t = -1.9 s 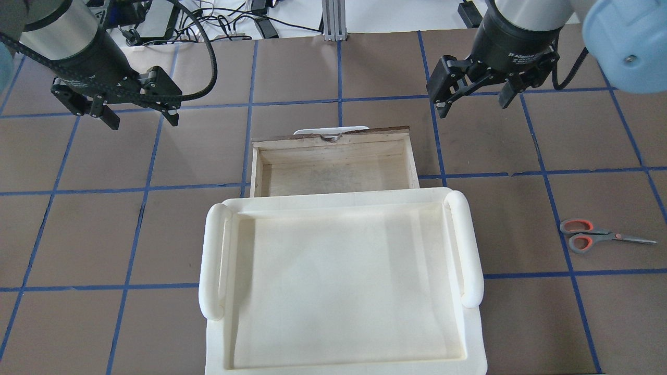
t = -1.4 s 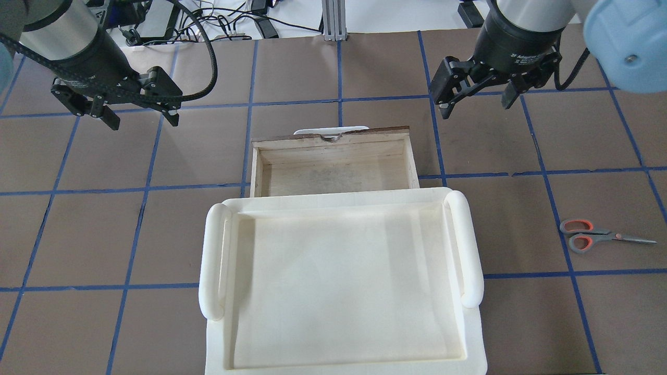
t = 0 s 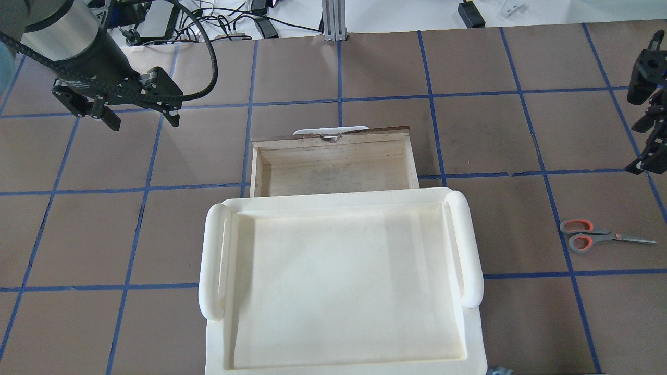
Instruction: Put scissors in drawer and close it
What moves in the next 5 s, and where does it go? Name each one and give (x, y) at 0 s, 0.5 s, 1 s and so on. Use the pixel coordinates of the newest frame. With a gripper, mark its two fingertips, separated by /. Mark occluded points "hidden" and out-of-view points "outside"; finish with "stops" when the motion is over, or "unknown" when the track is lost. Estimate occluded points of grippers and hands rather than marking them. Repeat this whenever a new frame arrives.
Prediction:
robot's right gripper: (635, 168)/(643, 129) (625, 201)/(617, 162) (621, 226)/(612, 189) (624, 243)/(614, 206) (625, 254)/(614, 217) (622, 258)/(611, 223) (622, 254)/(614, 232) (621, 248)/(617, 235) (629, 239)/(625, 228) (629, 236)/(626, 226) (632, 230)/(630, 220)

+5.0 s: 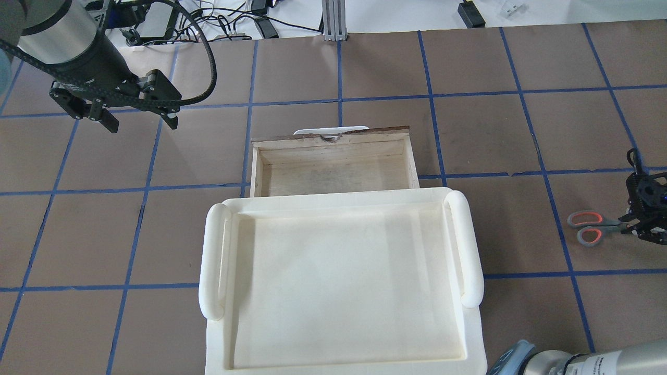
orange and grey scissors: (609, 227) (609, 193) (573, 135) (486, 103) (400, 121) (339, 147) (316, 164) (317, 170) (320, 175) stops
robot's left gripper: (119, 128)/(174, 124) (119, 128)/(174, 124) (119, 128)/(174, 124) (118, 128)/(173, 123) (117, 128)/(172, 123) (117, 128)/(172, 123) (117, 128)/(172, 123) (117, 130)/(172, 125) (115, 130)/(170, 125) (109, 127)/(164, 121) (103, 120)/(157, 116)
robot's right gripper: (632, 230)/(630, 220) (632, 198)/(629, 188) (598, 136)/(596, 126) (506, 107)/(505, 96) (404, 129)/(404, 118) (341, 159)/(342, 149) (333, 169)/(333, 159) (333, 171)/(333, 160) (334, 180)/(336, 146) (352, 156)/(357, 116) (437, 118)/(452, 76)

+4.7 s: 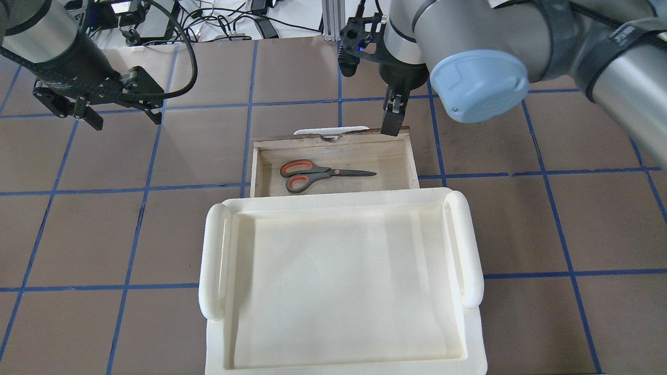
robot's left gripper: (104, 125)/(158, 119) (109, 115)/(161, 111) (154, 88)/(204, 82) (220, 87)/(265, 80) (256, 94)/(297, 86) (277, 105)/(315, 96) (284, 119)/(321, 110) (284, 129)/(321, 121) (284, 135)/(321, 127) (283, 139)/(321, 130) (282, 142)/(321, 133)
robot's right gripper: (391, 131)/(400, 89) (466, 118)/(493, 79) (442, 124)/(493, 104) (420, 125)/(477, 112) (441, 102)/(501, 97) (447, 99)/(509, 96) stops

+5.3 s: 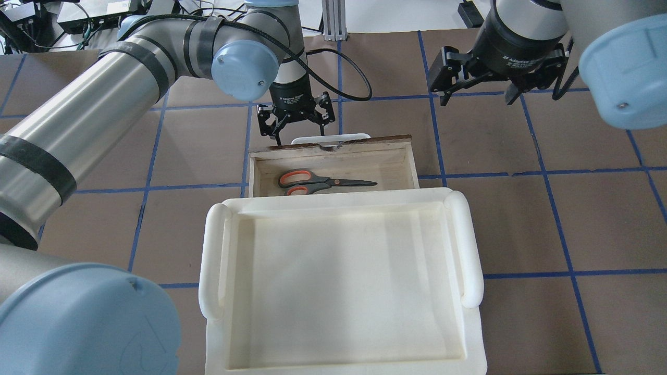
orange and grey scissors: (320, 184) (320, 184) (320, 184) (319, 187) (318, 191) (318, 196) (318, 200) hidden hidden hidden hidden
wooden drawer with white handle: (333, 178) (333, 178) (333, 178) (332, 180) (331, 185) (331, 190) (332, 196) (333, 206) (333, 211) hidden hidden
robot's left gripper: (281, 143)/(320, 134) (283, 141)/(321, 130) (289, 144)/(327, 131) (288, 150)/(326, 137) (286, 155)/(324, 143) (285, 161)/(324, 148) (282, 166)/(322, 154) (279, 172)/(320, 161) (277, 180)/(318, 169) (278, 192)/(321, 183) (277, 199)/(321, 191)
robot's right gripper: (445, 100)/(506, 99) (446, 97)/(507, 96) (447, 97)/(508, 96) (447, 97)/(508, 96) (446, 98)/(507, 97) (445, 100)/(506, 98) (447, 103)/(508, 101) (448, 105)/(509, 103) (448, 104)/(509, 102) (456, 98)/(517, 98) (463, 97)/(524, 98)

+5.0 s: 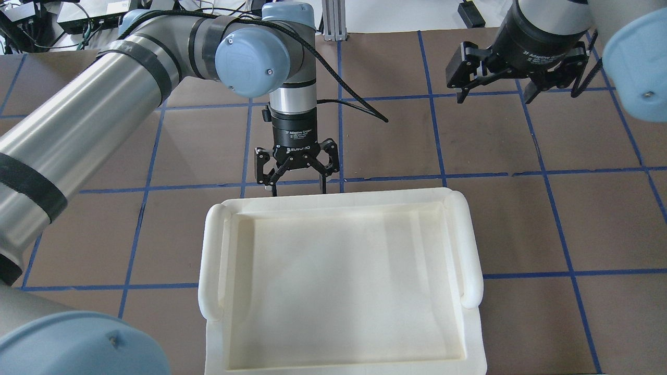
robot's left gripper: (277, 199)/(321, 191) (276, 201)/(320, 193) (275, 203)/(319, 195) (274, 205)/(318, 197) (269, 195)/(313, 186) (257, 149)/(299, 137) (229, 102)/(275, 93) (179, 76)/(227, 70) (139, 81)/(189, 73) (135, 107)/(187, 98) (129, 116)/(182, 109)

